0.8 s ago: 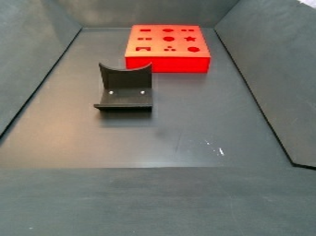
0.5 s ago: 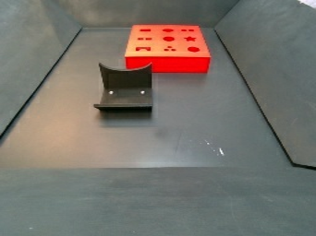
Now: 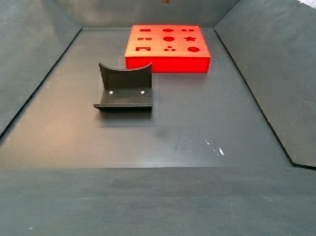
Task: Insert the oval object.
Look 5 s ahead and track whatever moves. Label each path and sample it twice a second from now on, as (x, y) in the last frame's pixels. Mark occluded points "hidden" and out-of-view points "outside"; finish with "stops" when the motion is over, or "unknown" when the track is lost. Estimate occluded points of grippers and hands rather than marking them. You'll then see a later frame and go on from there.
brown oval peg: (165, 1) (164, 6) (164, 11) (165, 13) (166, 14) (168, 14) (169, 14) (169, 13) stops

